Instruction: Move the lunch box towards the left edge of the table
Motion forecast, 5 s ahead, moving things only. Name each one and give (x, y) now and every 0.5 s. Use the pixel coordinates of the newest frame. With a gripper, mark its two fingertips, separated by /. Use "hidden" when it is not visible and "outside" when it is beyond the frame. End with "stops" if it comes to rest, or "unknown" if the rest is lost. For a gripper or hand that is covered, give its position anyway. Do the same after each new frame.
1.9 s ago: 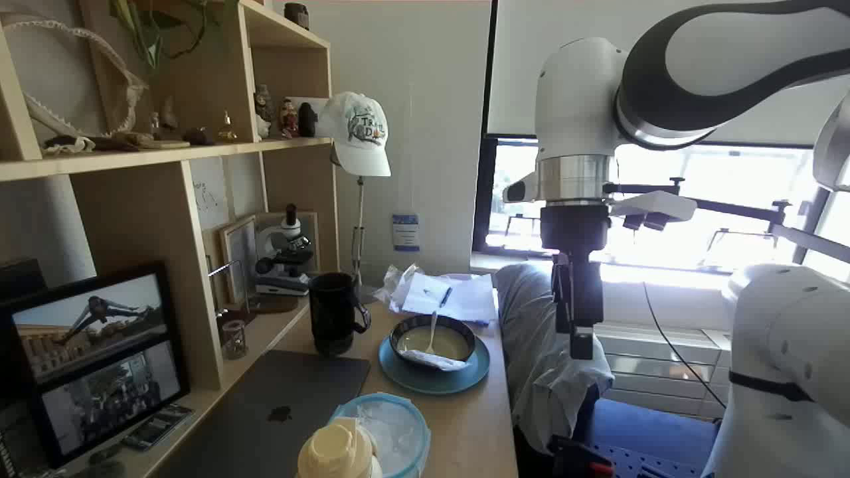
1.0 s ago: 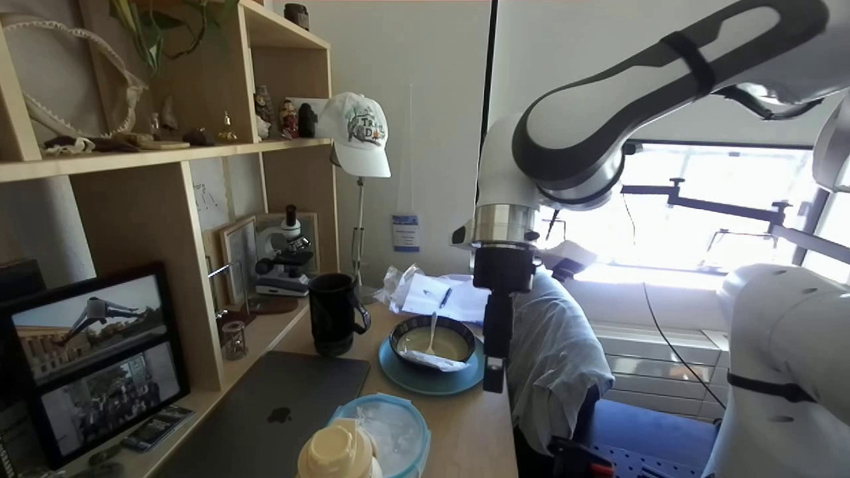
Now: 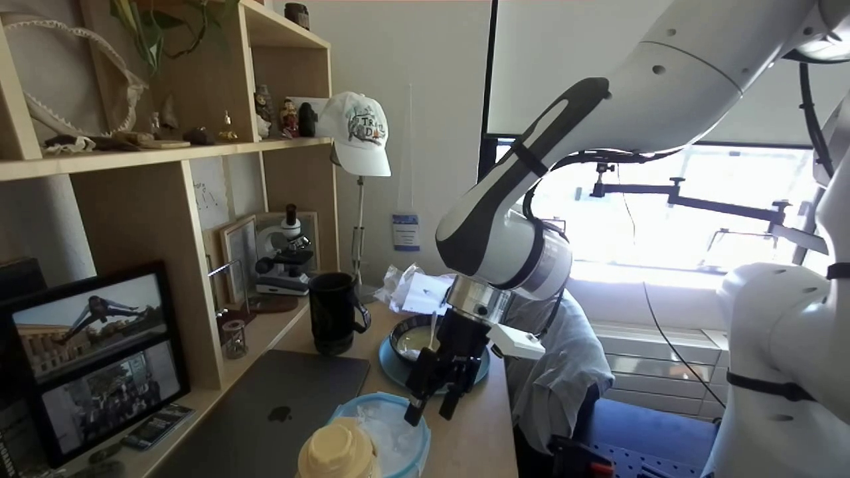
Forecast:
round clear lunch box with blue-rimmed lid: (380, 442) (380, 442) (380, 442) (377, 440) (373, 437) (368, 432) (353, 411) (316, 383) (237, 373) (163, 390) hidden
gripper: (445, 415)/(414, 421) (450, 420)/(417, 422) (439, 423)/(412, 423) (415, 413)/(404, 413) (414, 411)/(405, 410) (409, 400)/(402, 399) (398, 374)/(392, 373) (372, 338)/(366, 336) (310, 316)/(303, 313) (231, 349)/(219, 346) outside

